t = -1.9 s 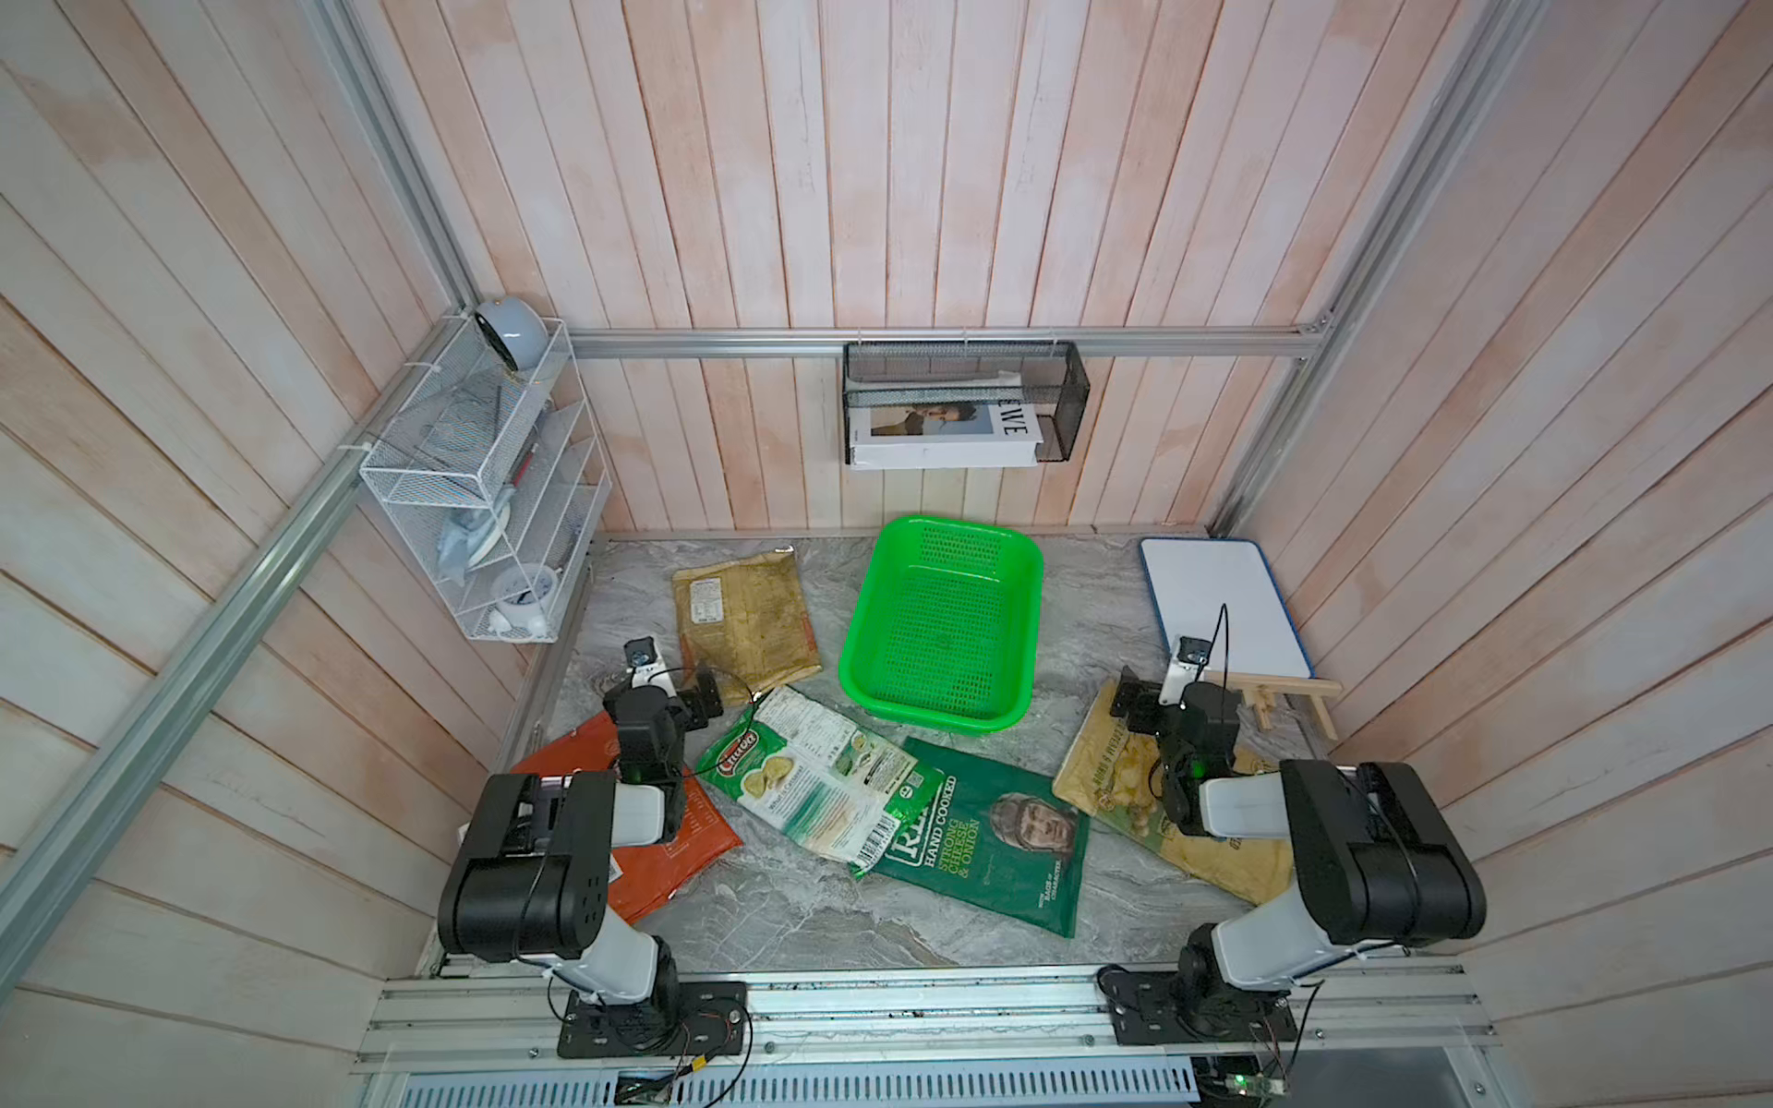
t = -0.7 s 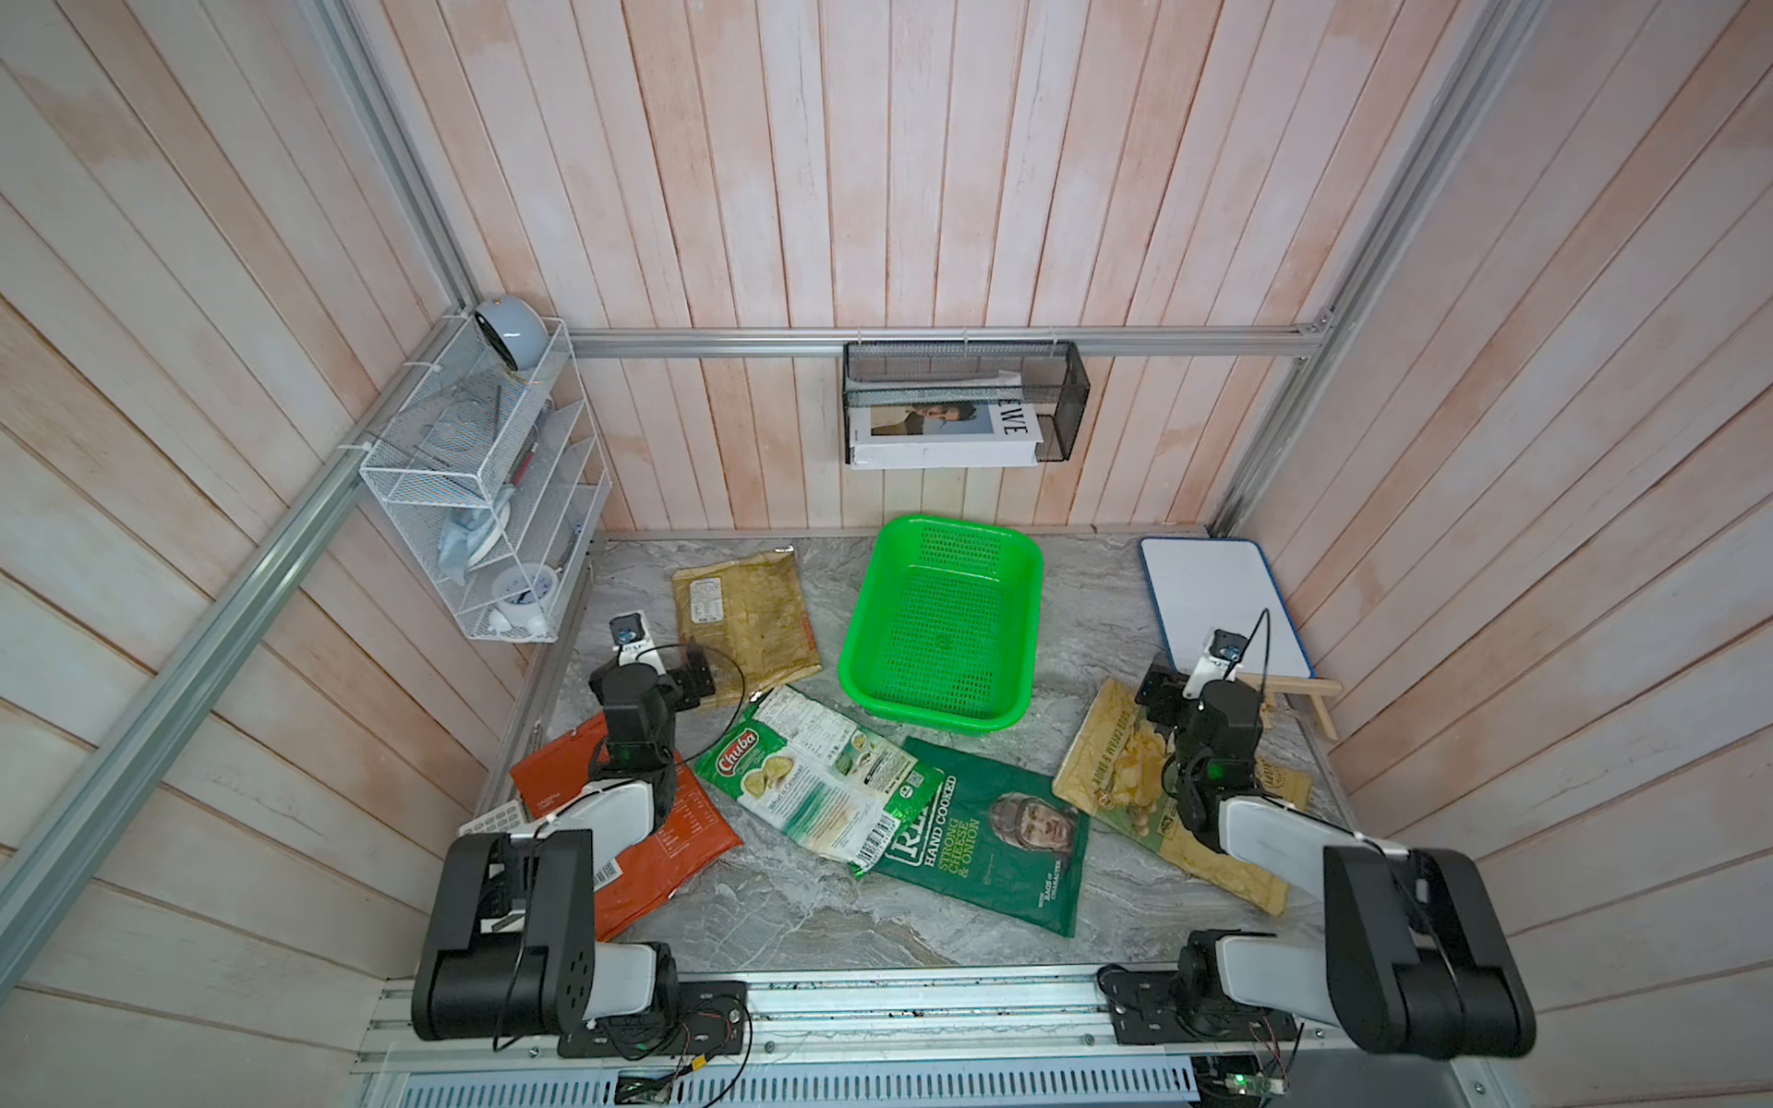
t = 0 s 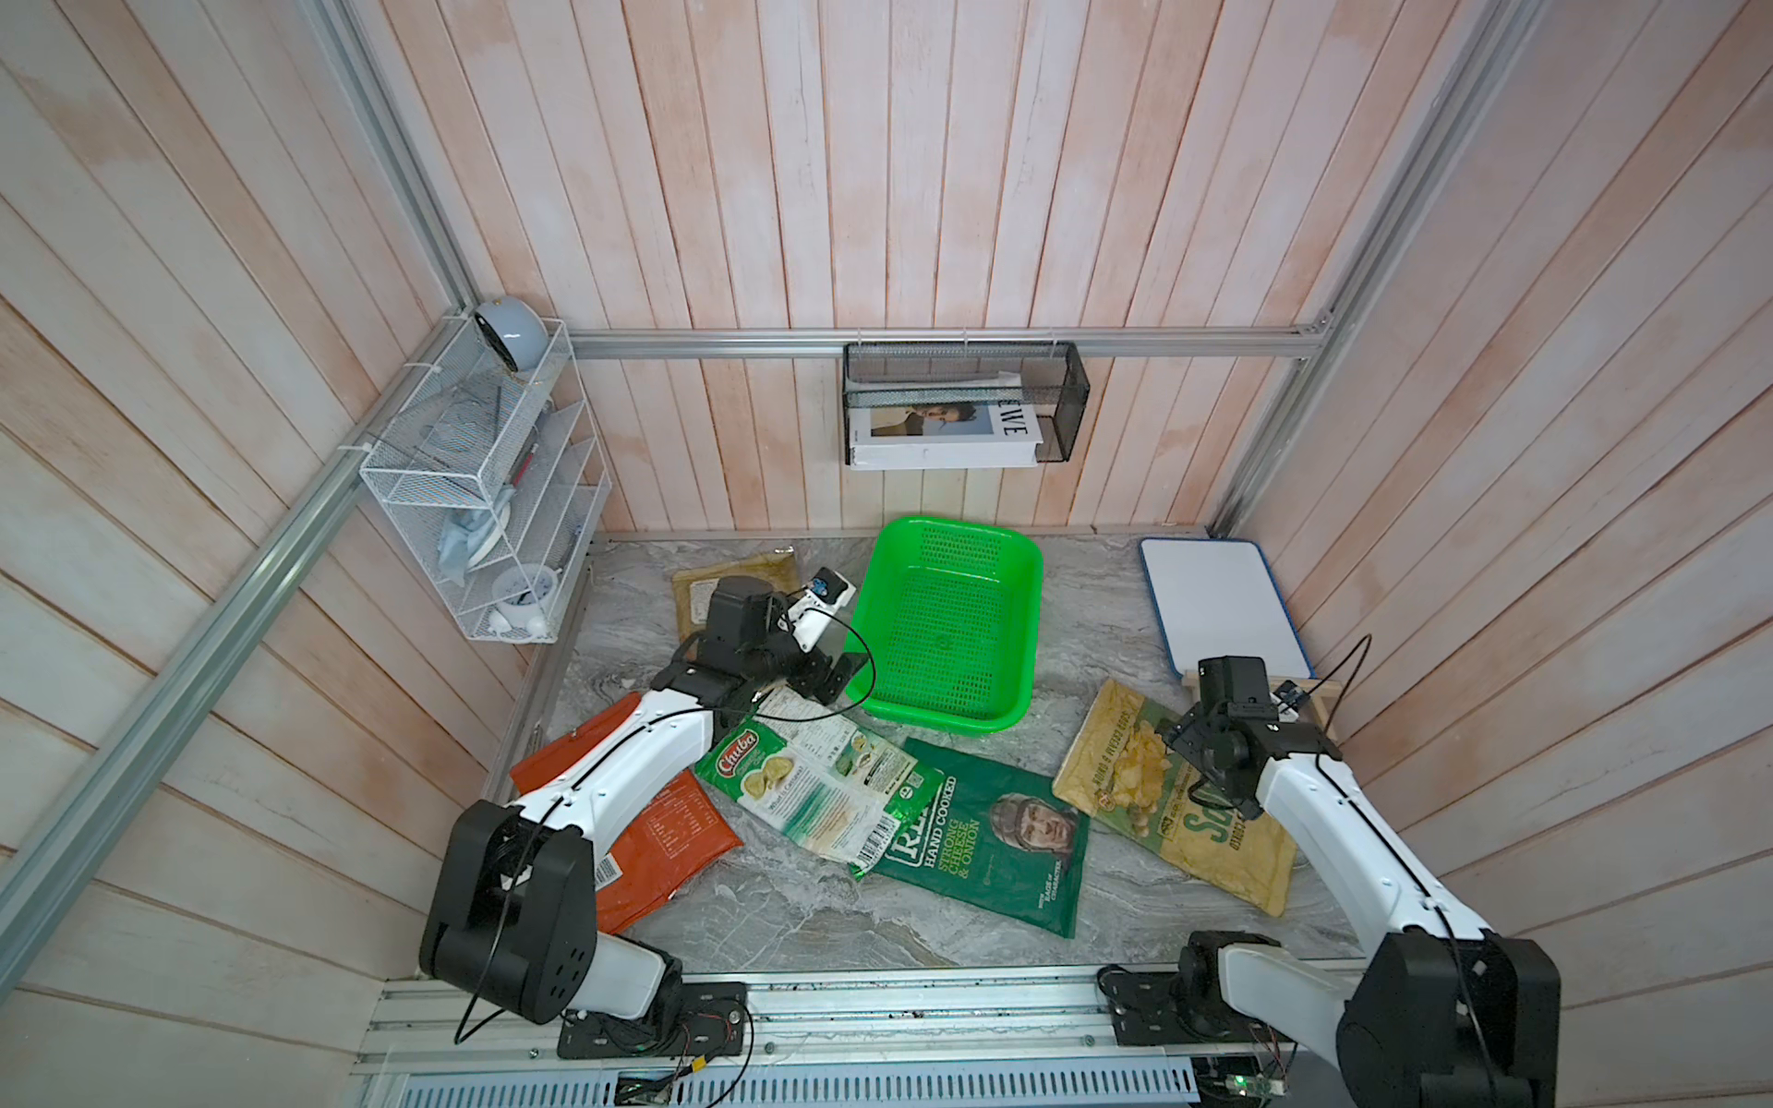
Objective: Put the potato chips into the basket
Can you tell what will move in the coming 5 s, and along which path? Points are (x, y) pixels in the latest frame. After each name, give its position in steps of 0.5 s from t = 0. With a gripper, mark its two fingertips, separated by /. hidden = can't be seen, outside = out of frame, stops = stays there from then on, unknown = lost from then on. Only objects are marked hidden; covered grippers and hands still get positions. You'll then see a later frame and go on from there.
yellow chips bag with green lettering: (1177, 792) (1177, 792) (1180, 789) (1184, 788) (1183, 787) (1186, 785) (1191, 753) (1107, 645) (981, 589) (935, 597) (937, 615)
robot's left gripper: (818, 613)/(865, 658) (857, 660)/(886, 722) (823, 660)/(848, 729) (818, 661)/(842, 731) (833, 667)/(854, 739) (834, 670)/(853, 743) (836, 674)/(853, 747) (828, 664)/(850, 735) (807, 633)/(838, 700) stops
robot's right gripper: (1194, 739)/(1248, 787) (1190, 763)/(1233, 801) (1190, 784)/(1192, 786) (1203, 771)/(1246, 808) (1211, 789)/(1218, 794) (1197, 784)/(1219, 802) (1215, 782)/(1218, 785) (1192, 614)/(1196, 615) (994, 546)/(997, 544) (917, 587)/(919, 584) (927, 565)/(928, 562)

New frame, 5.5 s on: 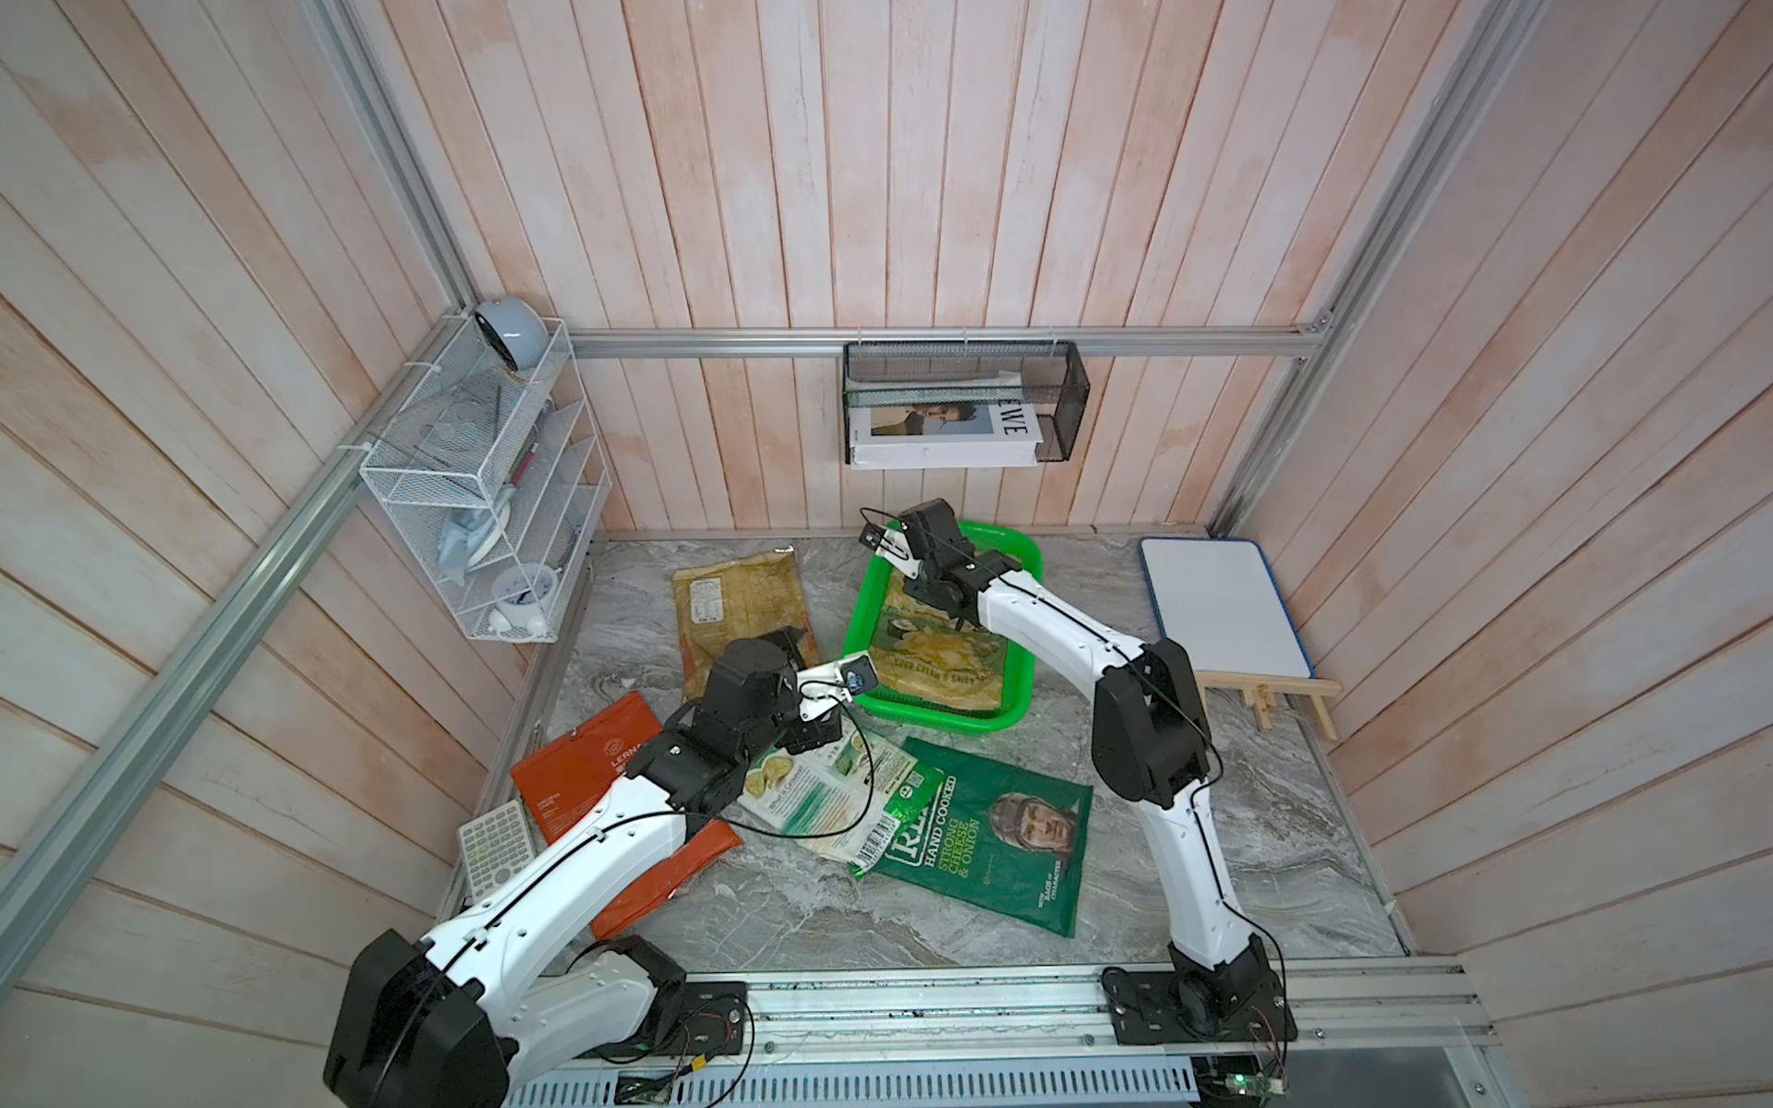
white and light green chips bag: (817, 784) (817, 784) (817, 783) (815, 780) (816, 780) (819, 781) (821, 780) (823, 778) (827, 776) (847, 753) (865, 689)
robot's left gripper: (804, 633)/(836, 701) (806, 637)/(837, 704) (809, 642)/(839, 709) (785, 568)/(846, 603) (765, 695)/(824, 695) (763, 755)/(816, 744) (774, 754)/(803, 749) (783, 749)/(799, 747) (782, 740)/(784, 739) (781, 693)/(784, 693) (817, 626)/(820, 627)
robot's right gripper: (924, 569)/(935, 546) (923, 549)/(959, 528) (922, 591)/(960, 577) (936, 593)/(969, 594) (944, 574)/(979, 575) (977, 585)/(1012, 587) (974, 587)/(1008, 590) (974, 587)/(1007, 590) (974, 585)/(1007, 588) (994, 578)/(1028, 581) (1018, 583)/(1053, 588)

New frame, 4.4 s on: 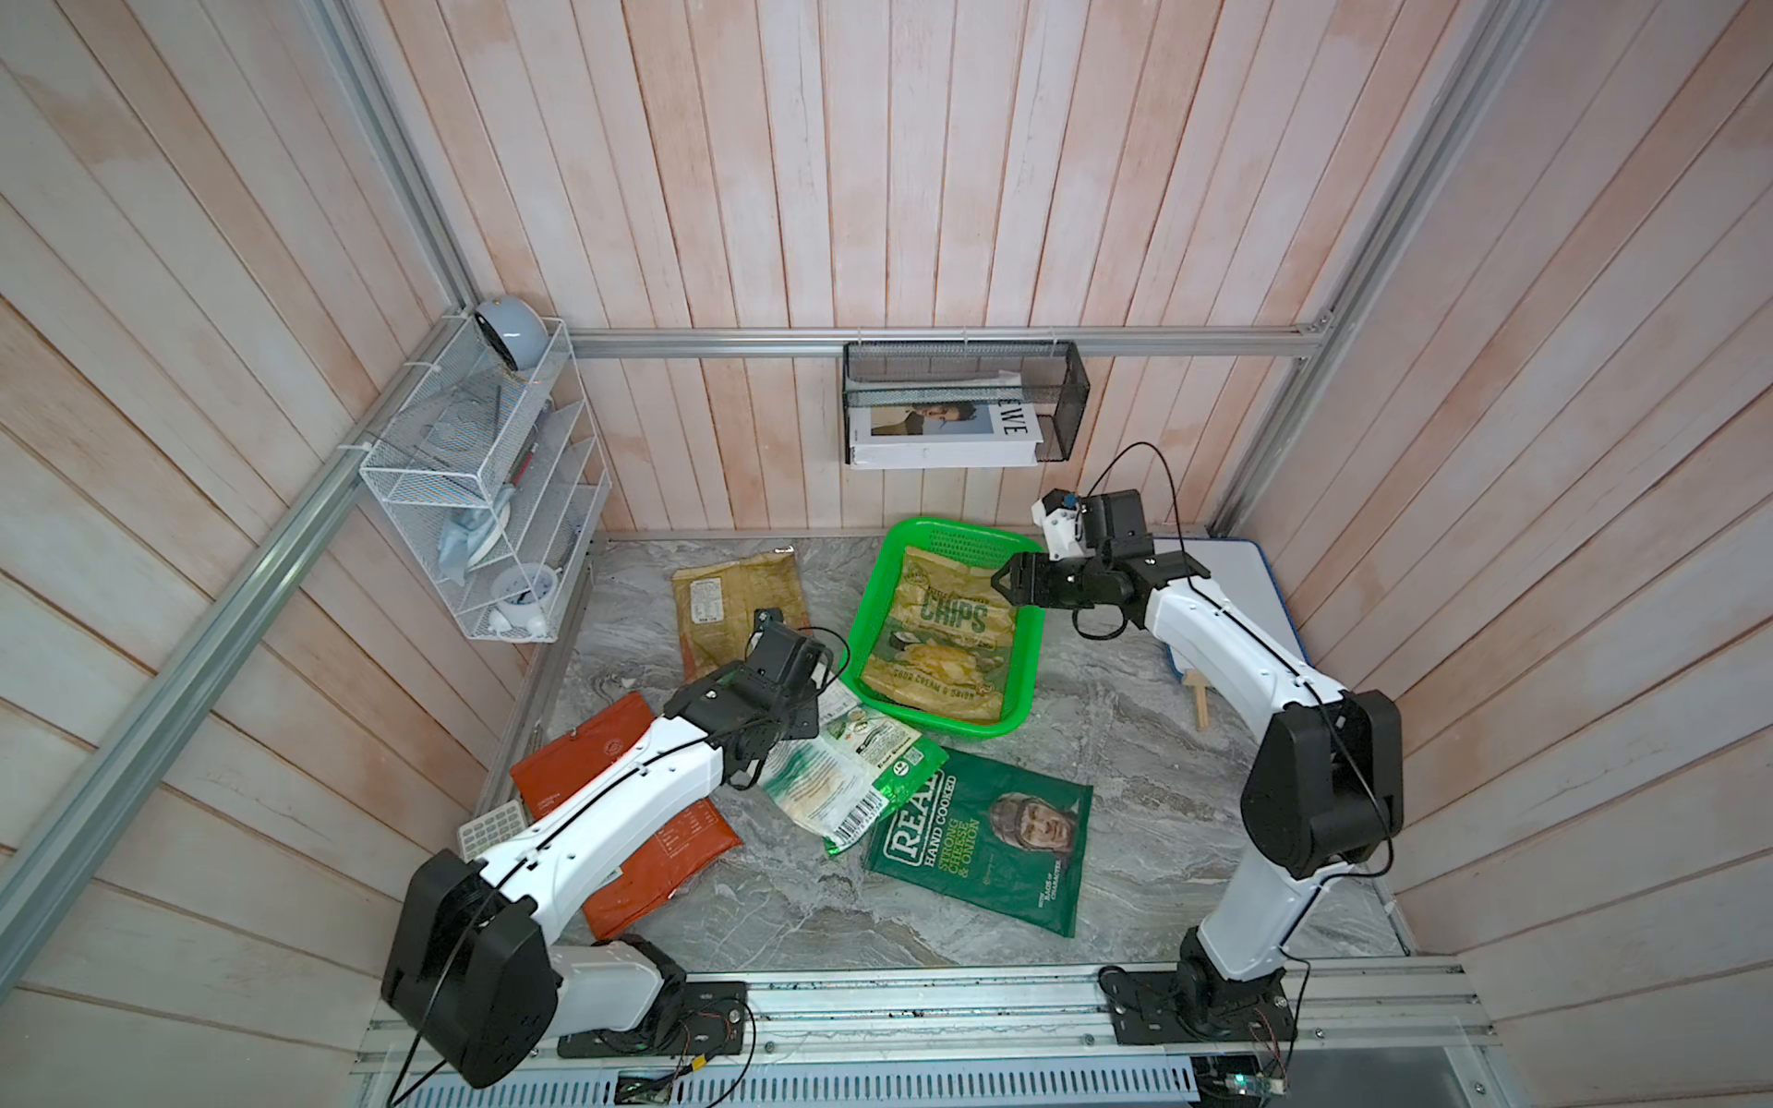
white and light green chips bag: (845, 765) (856, 706) (903, 620) (928, 634) (936, 636) stops
robot's left gripper: (783, 703)/(786, 702) (806, 649)/(808, 649) (898, 565)/(900, 566) (944, 583)/(945, 585) (940, 515)/(980, 565) (907, 555)/(961, 594) (776, 532)/(851, 558) (726, 541)/(802, 556) (735, 554)/(809, 569) (749, 555)/(822, 570) (752, 550)/(824, 565)
robot's right gripper: (991, 582)/(1025, 585) (1009, 579)/(1044, 582) (1097, 572)/(1132, 586) (1100, 566)/(1134, 582) (1106, 566)/(1141, 581) (1040, 600)/(1077, 608) (979, 750)/(1019, 734) (990, 824)/(1042, 813) (981, 838)/(1009, 826) (999, 856)/(1036, 841) (1014, 851)/(1022, 848)

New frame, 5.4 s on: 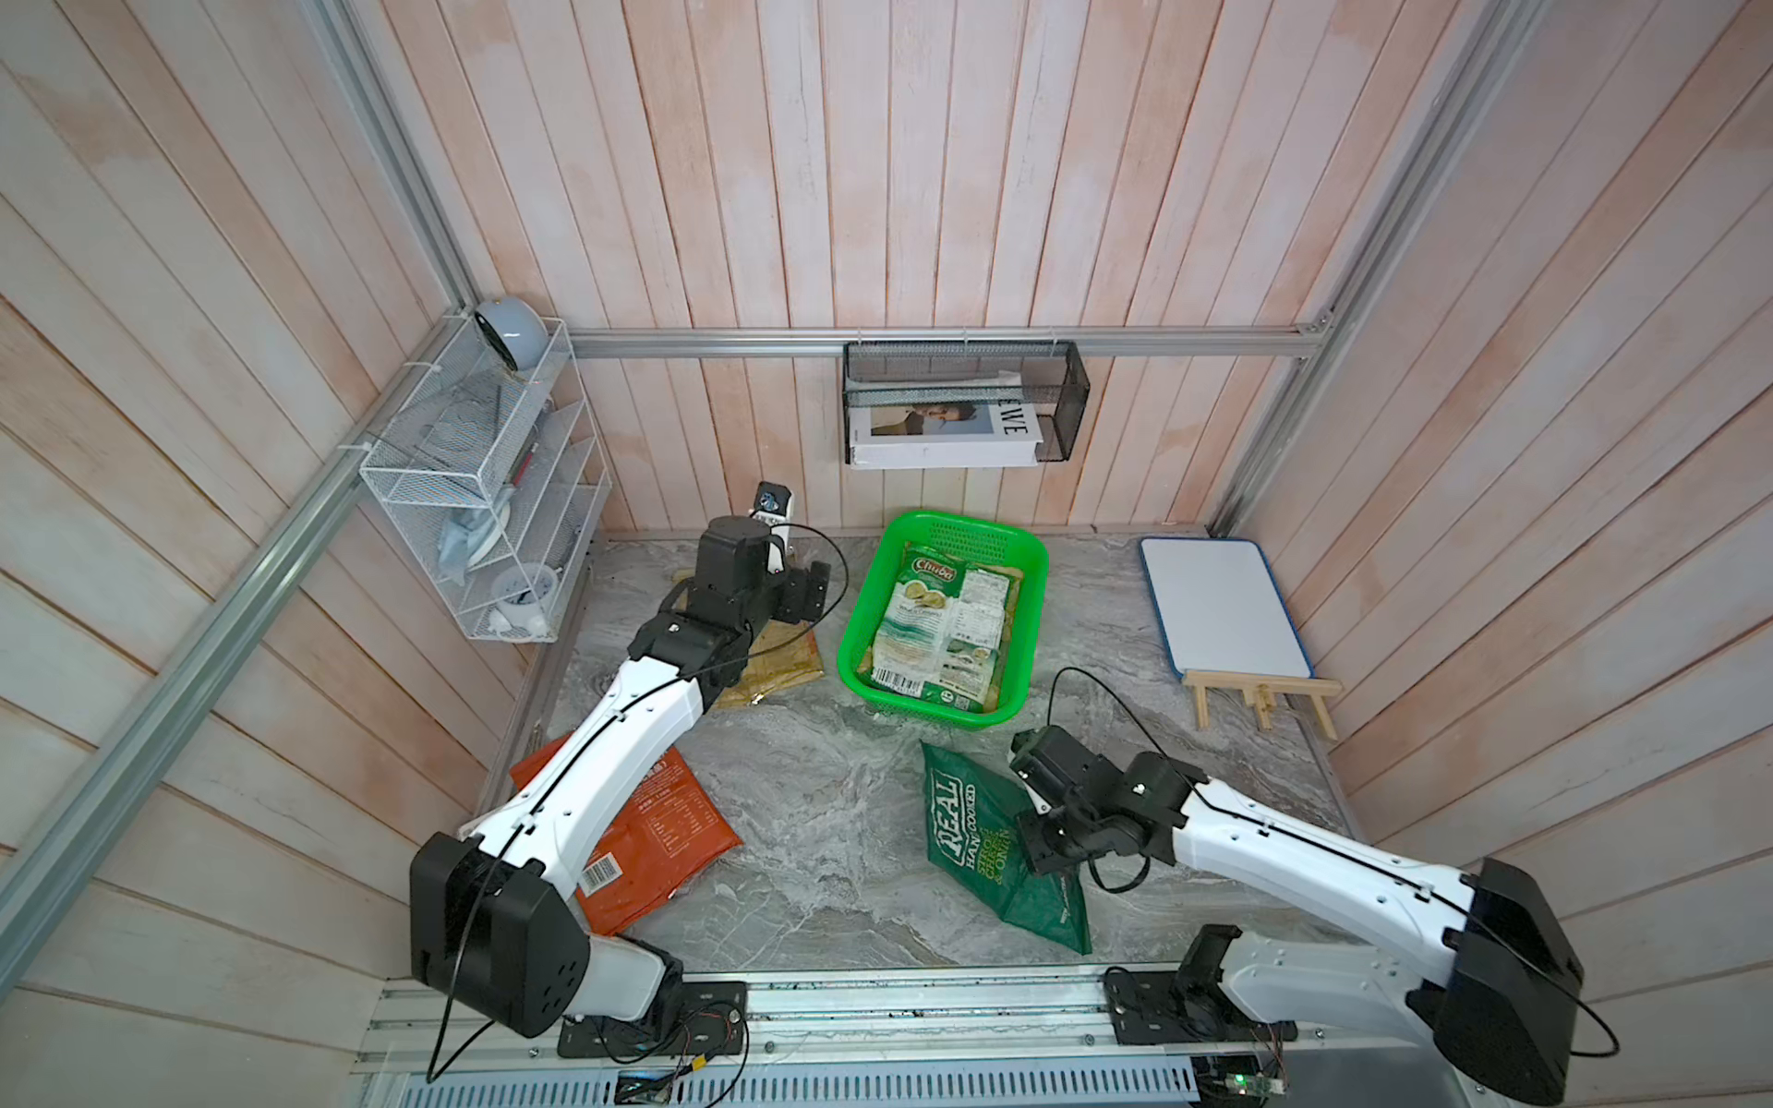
dark green REAL chips bag: (1006, 848) (1022, 807) (1000, 697) (960, 632) (944, 613) (941, 636) (937, 624) (934, 632) stops
robot's left gripper: (747, 550)/(820, 567) (747, 547)/(822, 574) (721, 540)/(799, 568) (705, 536)/(785, 566) (713, 540)/(789, 572) (726, 549)/(798, 583) (726, 550)/(798, 583) (726, 551)/(799, 584) (726, 554)/(799, 585) (726, 554)/(799, 585) (711, 545)/(786, 571)
robot's right gripper: (1031, 844)/(1033, 844) (1063, 835)/(1064, 834) (1039, 672)/(1040, 672) (992, 618)/(993, 616) (966, 584)/(966, 582) (954, 599)/(954, 598) (942, 596)/(941, 564) (925, 591)/(942, 558) (908, 635)/(941, 621) (905, 632)/(954, 610) (898, 683)/(945, 655)

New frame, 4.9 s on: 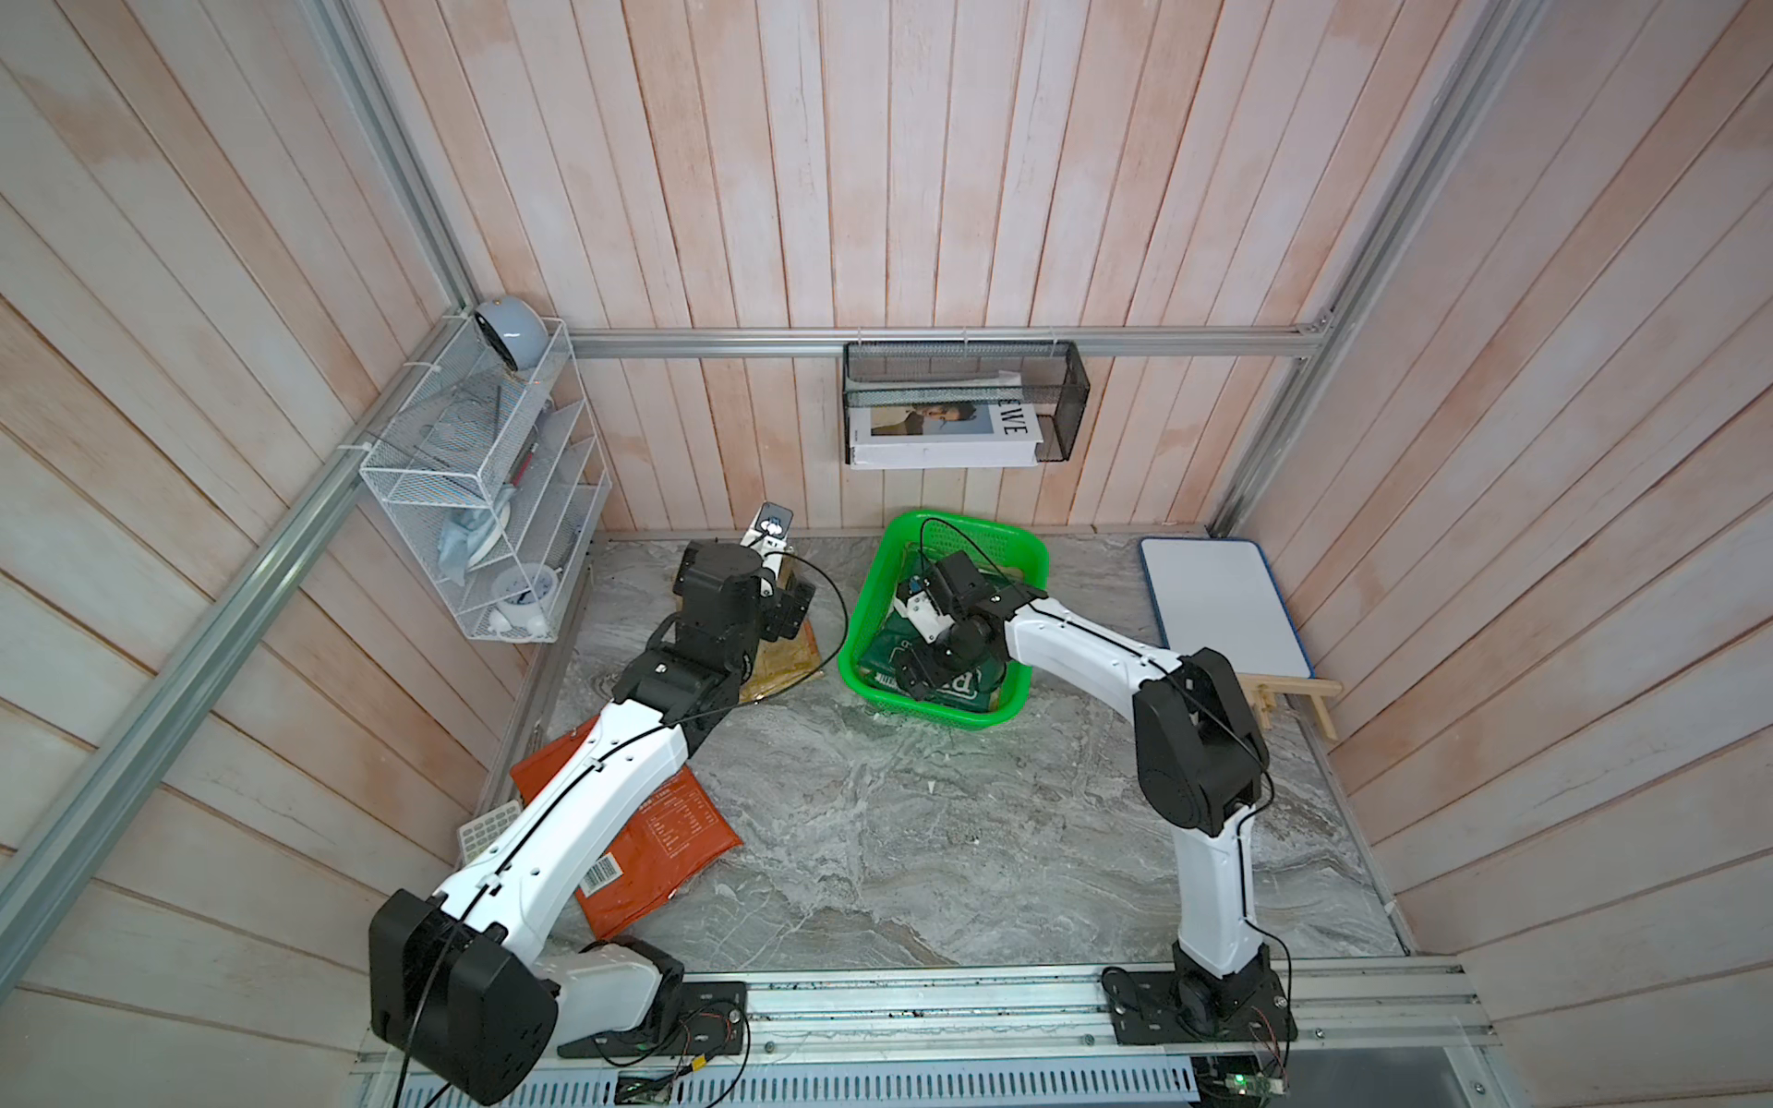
orange-red chips bag: (623, 812) (623, 812) (623, 812) (626, 809) (626, 790) (612, 709) (738, 598) (900, 578) (936, 610) stops
robot's left gripper: (715, 546)/(791, 574) (677, 551)/(755, 557) (619, 723)/(683, 683) (614, 830)/(659, 781) (653, 812)/(654, 810) (638, 756)/(638, 755) (738, 633)/(739, 633) (915, 604)/(916, 604) (934, 637)/(935, 637) (922, 646)/(960, 639) (836, 575)/(877, 562)
robot's right gripper: (897, 684)/(945, 656) (898, 620)/(953, 598) (914, 622)/(966, 604) (923, 630)/(972, 613) (923, 648)/(966, 634) (921, 645)/(960, 632) (989, 607)/(1033, 601) (1091, 598)/(1144, 600) (1095, 602)/(1149, 606) (1091, 604)/(1149, 608) (1022, 589)/(1078, 587)

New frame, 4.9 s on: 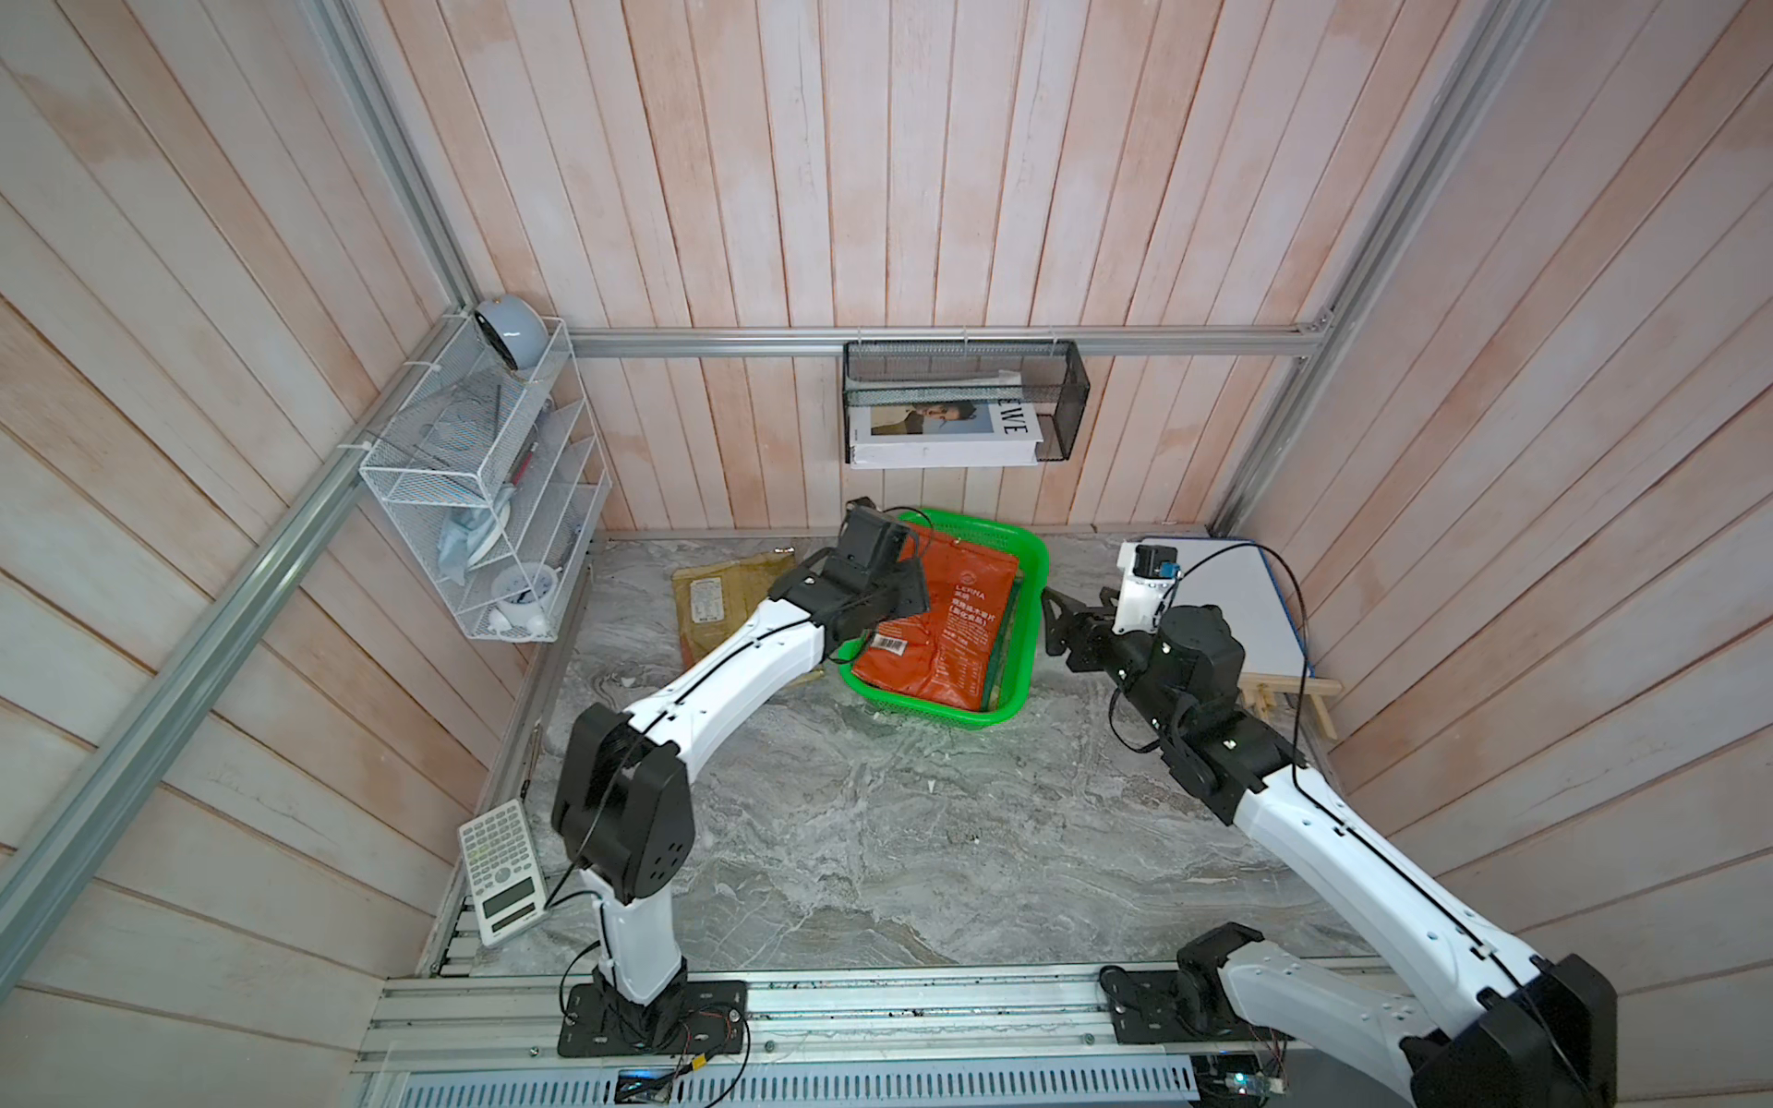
gold chips bag with white label: (745, 626) (745, 626) (745, 626) (745, 626) (745, 626) (745, 624) (745, 623) (738, 616) (745, 568) (804, 547) (915, 538)
robot's left gripper: (880, 593)/(921, 584) (740, 619)/(782, 603) (749, 649)/(789, 637) (738, 657)/(776, 646) (675, 617)/(711, 601) (688, 620)/(701, 613) (694, 615)/(695, 615) (693, 583)/(694, 582) (707, 512)/(708, 511) (774, 485)/(775, 485) (892, 486)/(893, 486)
robot's right gripper: (1044, 592)/(1099, 592) (956, 616)/(1012, 608) (928, 624)/(981, 609) (885, 627)/(929, 614) (815, 624)/(855, 610) (809, 653)/(847, 640) (810, 655)/(849, 643) (836, 631)/(874, 623) (894, 602)/(933, 597) (947, 594)/(986, 598) (1020, 579)/(1059, 589)

